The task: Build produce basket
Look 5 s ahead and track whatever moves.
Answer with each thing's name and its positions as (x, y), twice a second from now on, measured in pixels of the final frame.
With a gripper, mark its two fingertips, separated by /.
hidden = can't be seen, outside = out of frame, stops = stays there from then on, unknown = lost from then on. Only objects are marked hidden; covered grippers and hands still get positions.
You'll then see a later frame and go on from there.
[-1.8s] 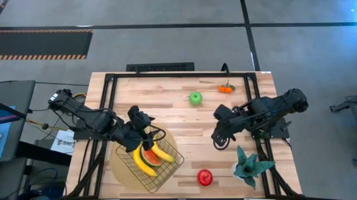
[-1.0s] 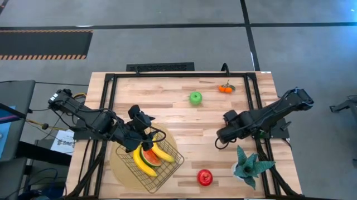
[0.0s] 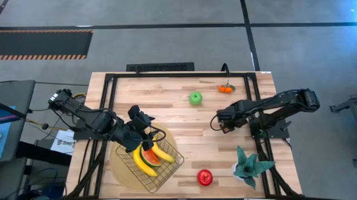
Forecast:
tangerine cluster with leaves: hidden hidden hidden (202, 101) (196, 119) (188, 122) (180, 124) (182, 121) (177, 119) (176, 120) (178, 124)
robot's left gripper: (155, 119)/(160, 130) (155, 119)/(160, 129) (156, 118)/(161, 128) (170, 111)/(175, 122) (182, 109)/(184, 121) (180, 124)/(177, 134) (181, 115)/(184, 124) (182, 115)/(185, 125) (182, 114)/(185, 124) (183, 118)/(183, 119) (183, 116)/(183, 116)
robot's right gripper: (232, 128)/(239, 125) (233, 128)/(237, 126) (225, 124)/(225, 124) (206, 110)/(206, 110) (201, 127)/(201, 127) (190, 134)/(190, 133) (185, 126)/(185, 126) (187, 125)/(188, 125) (181, 125)/(182, 125) (180, 125)/(180, 125) (180, 130)/(181, 129)

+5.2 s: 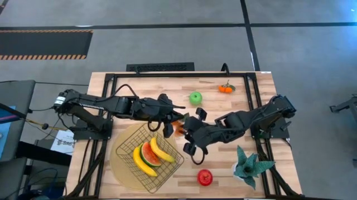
tangerine cluster with leaves: (180, 125) (173, 140) (167, 156) (161, 163) (162, 164) hidden hidden (165, 166) stops
robot's left gripper: (183, 115)/(183, 115) (181, 119)/(181, 119) (171, 149)/(171, 149) (165, 158)/(165, 158) (165, 164)/(165, 164) (166, 163)/(166, 163) (167, 160)/(168, 164) (181, 133)/(182, 138) (172, 110)/(172, 115) (161, 85)/(162, 89) (159, 74)/(160, 78)
robot's right gripper: (179, 133)/(180, 128) (188, 142)/(191, 132) (208, 133)/(212, 125) (206, 123)/(209, 116) (205, 121)/(208, 115) (205, 122)/(208, 115) (206, 123)/(209, 116) (206, 118)/(210, 112) (229, 110)/(233, 106) (216, 111)/(221, 109) (204, 97)/(204, 97)

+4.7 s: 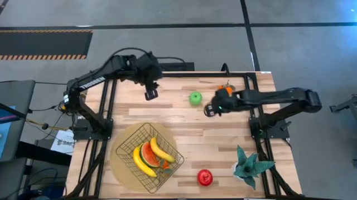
robot's left gripper: (157, 81)/(158, 85) (160, 72)/(162, 76) (177, 78)/(178, 82) (190, 89)/(190, 92) (192, 88)/(193, 91) (192, 89)/(194, 92) (194, 92)/(195, 95) (196, 95)/(197, 98) stops
robot's right gripper: (212, 107)/(214, 106) (205, 94)/(205, 94) (205, 93)/(205, 93) (215, 83)/(215, 83) (216, 86)/(216, 86) stops

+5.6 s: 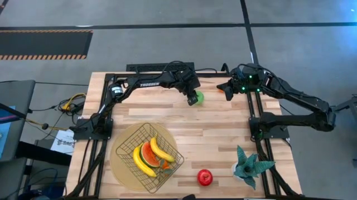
robot's left gripper: (197, 96)/(197, 96) (197, 96)/(198, 97) (197, 93)/(198, 97) (197, 95)/(197, 95) (199, 95)/(199, 95) (198, 93)/(198, 93) (196, 89)/(198, 93) (197, 92)/(198, 96) (198, 93)/(199, 97) (197, 85)/(199, 89) (194, 88)/(195, 92)

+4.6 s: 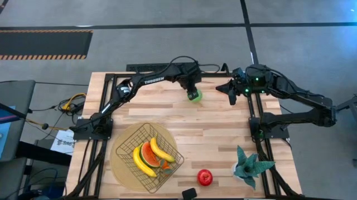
green apple: (195, 96) (195, 96) (195, 96) (195, 96) (192, 97) (183, 98) (173, 99) (163, 114) (153, 133) (145, 148) (143, 145)
robot's left gripper: (194, 87)/(196, 92) (195, 88)/(196, 93) (196, 89)/(197, 94) (196, 90)/(197, 93) (197, 95)/(197, 95) (199, 91)/(199, 91) (182, 95)/(182, 95) (163, 103)/(163, 103) (154, 130)/(154, 130) (146, 144)/(146, 144) (147, 144)/(148, 144)
robot's right gripper: (215, 88)/(215, 88) (215, 88)/(215, 88) (215, 88)/(215, 88) (215, 88)/(215, 88) (215, 88)/(215, 88) (215, 88)/(215, 88) (216, 87)/(216, 87) (217, 88)/(217, 88) (218, 91)/(218, 90) (219, 95)/(219, 95) (216, 100)/(217, 100)

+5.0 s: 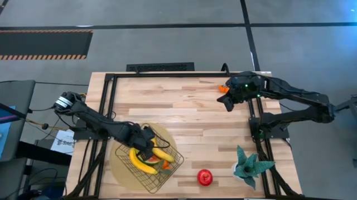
robot's left gripper: (148, 143)/(148, 145) (155, 133)/(158, 138) (164, 97)/(168, 101) (159, 86)/(162, 91) (153, 80)/(156, 85) stops
robot's right gripper: (216, 100)/(216, 100) (219, 100)/(219, 100) (230, 90)/(231, 89) (223, 95)/(229, 94) (220, 84)/(227, 84) (223, 83)/(229, 83) (227, 91)/(233, 91) (227, 88)/(233, 89) (227, 87)/(230, 87) (227, 88)/(227, 88) (221, 84)/(222, 84)

